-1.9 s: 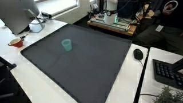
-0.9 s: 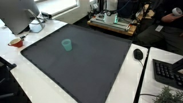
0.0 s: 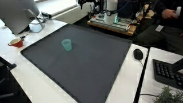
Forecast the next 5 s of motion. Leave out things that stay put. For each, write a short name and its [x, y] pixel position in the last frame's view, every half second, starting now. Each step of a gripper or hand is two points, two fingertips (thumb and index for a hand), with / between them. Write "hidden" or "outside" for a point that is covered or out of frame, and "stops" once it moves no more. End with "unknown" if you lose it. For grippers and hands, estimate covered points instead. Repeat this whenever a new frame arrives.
white VR controller with ring: [177, 13] [172, 14] [173, 5] [168, 2] [167, 10] [163, 15] [159, 19] [166, 18] [167, 21] [168, 21] [166, 25]
operator's hand: [175, 12]/[176, 17] [170, 14]/[172, 19] [172, 6]/[174, 9] [169, 4]/[171, 4] [166, 7]/[167, 12] [160, 12]/[160, 18] [158, 16]/[156, 22] [166, 14]/[163, 20] [166, 16]/[163, 23] [166, 17]/[164, 23] [165, 21]/[162, 26]
gripper: [81, 8]/[92, 9] [86, 20]/[94, 17] [86, 24]/[93, 18] [87, 29]/[92, 23] [88, 30]/[90, 24] [83, 31]/[83, 26] [81, 37]/[79, 32] [80, 40]/[78, 35] [77, 41]/[75, 36] [76, 45]/[74, 41] [75, 45]/[73, 40]

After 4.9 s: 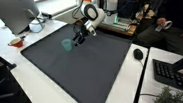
translucent teal plastic cup: [67, 45] [67, 45] [67, 45] [67, 45] [67, 45] [67, 45] [68, 43] [68, 41] [69, 40] stops
white VR controller with ring: [167, 24] [165, 28] [164, 29] [164, 30] [164, 30] [167, 25] [169, 22] [170, 21] [172, 20] stops
operator's hand: [166, 21]/[163, 26] [164, 24]/[161, 30] [163, 26]/[160, 31] [163, 26]/[160, 31] [163, 26]/[160, 31] [166, 21]/[162, 26] [168, 18]/[165, 24] [169, 17]/[166, 23] [170, 16]/[167, 22] stops
gripper: [75, 46]/[73, 41] [73, 47]/[71, 42] [71, 49]/[69, 43] [70, 51]/[68, 45] [68, 51]/[66, 46] [68, 51]/[66, 46] [69, 50]/[67, 45] [69, 47]/[68, 43] [70, 46]/[69, 42] stops

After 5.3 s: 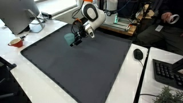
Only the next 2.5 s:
translucent teal plastic cup: [70, 39] [70, 40] [71, 41] [71, 43] stops
white VR controller with ring: [173, 19] [171, 21] [170, 23] [170, 23] [176, 16] hidden
operator's hand: [171, 15]/[168, 21] [170, 16]/[167, 23] [169, 19]/[166, 24] [168, 19]/[165, 25] [174, 12]/[171, 19] outside
gripper: [71, 46]/[70, 42] [71, 46]/[70, 42] [71, 47]/[70, 43] [72, 49]/[71, 45] [73, 51]/[71, 45] [83, 49]/[80, 44]

